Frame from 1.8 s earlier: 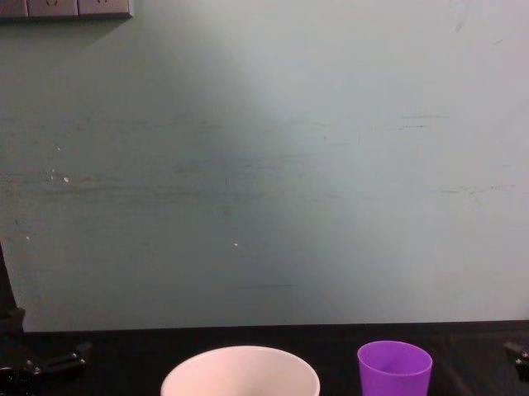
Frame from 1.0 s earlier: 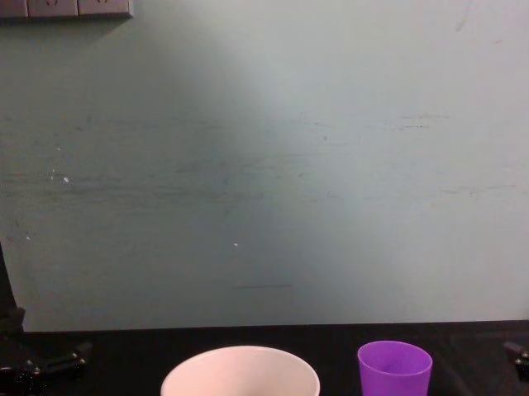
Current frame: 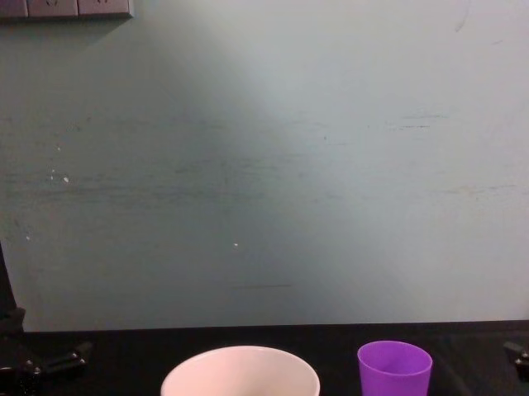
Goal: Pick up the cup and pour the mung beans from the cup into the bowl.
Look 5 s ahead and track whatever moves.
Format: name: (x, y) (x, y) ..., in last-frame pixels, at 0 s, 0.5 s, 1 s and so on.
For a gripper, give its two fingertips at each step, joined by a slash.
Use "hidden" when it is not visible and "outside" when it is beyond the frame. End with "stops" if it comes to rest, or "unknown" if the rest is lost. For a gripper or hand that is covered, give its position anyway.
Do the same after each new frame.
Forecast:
purple plastic cup: (394, 388) (394, 388) (394, 388) (394, 388) (394, 388) (394, 388) (394, 388) (394, 379) (401, 337) (405, 319) (406, 317)
robot's right gripper: (510, 352)/outside (510, 352)/outside (510, 352)/outside (508, 381)/outside outside/(503, 380) outside/(445, 374) (357, 393)/(413, 367) (349, 382)/(397, 361) (358, 326)/(399, 308) (366, 293)/(408, 278) (366, 295)/(408, 280)

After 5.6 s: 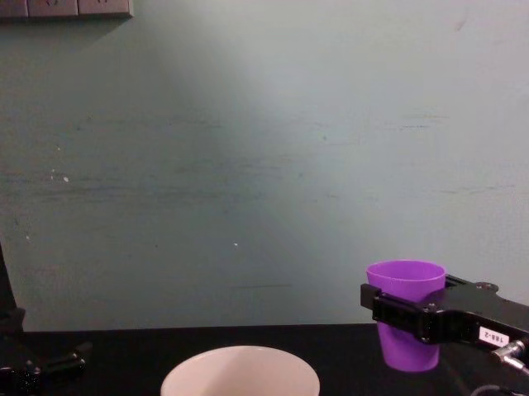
purple plastic cup: (407, 314) (407, 314) (407, 314) (407, 314) (407, 314) (407, 314) (407, 314) (406, 314) (373, 307) (340, 300) (310, 307)
robot's right gripper: (366, 295)/(408, 280) (365, 295)/(407, 280) (365, 295)/(407, 280) (365, 295)/(408, 280) (365, 295)/(407, 280) (365, 295)/(407, 280) (365, 295)/(407, 280) (365, 295)/(407, 279) (340, 289)/(379, 254) (301, 309)/(327, 258) (274, 333)/(290, 274)

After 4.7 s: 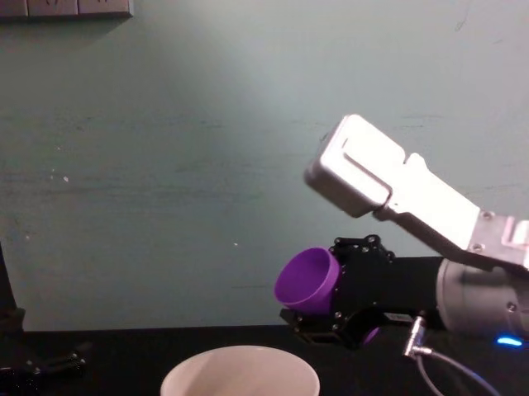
purple plastic cup: (327, 297) (299, 314) (289, 319) (286, 319) (284, 319) (282, 320) (281, 320) (280, 320) (279, 321) (277, 322) (273, 323)
robot's right gripper: (288, 316)/(311, 263) (270, 342)/(281, 281) (265, 353)/(264, 289) (269, 353)/(263, 290) (268, 354)/(258, 292) (268, 355)/(253, 294) (269, 357)/(252, 296) (270, 357)/(252, 297) (269, 358)/(251, 298) (268, 358)/(248, 299) (265, 352)/(238, 296)

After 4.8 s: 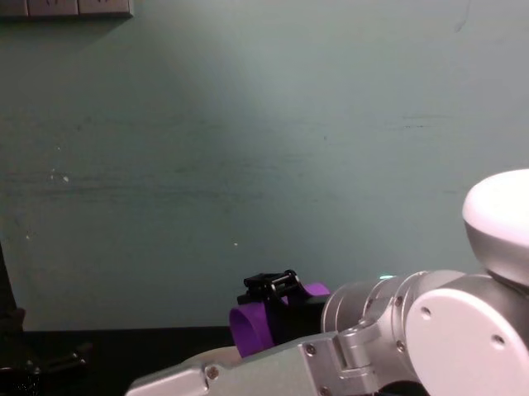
purple plastic cup: (276, 323) (267, 324) (264, 321) (266, 314) (323, 252) (367, 266) (389, 302) (380, 351) (372, 366) (371, 372) (372, 373)
robot's right gripper: (268, 359)/(248, 300) (263, 354)/(230, 303) (268, 351)/(223, 310) (268, 345)/(223, 303) (297, 283)/(293, 222) (331, 253)/(361, 208) (357, 296)/(397, 281) (342, 337)/(379, 324) (335, 349)/(372, 334) (329, 344)/(378, 325) (370, 269)/(425, 257)

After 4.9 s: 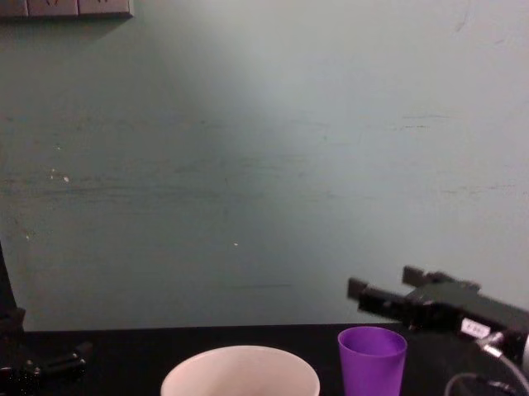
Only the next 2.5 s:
robot's right gripper: (351, 288)/(404, 273) (447, 272)/(509, 259) (467, 311)/outside stops

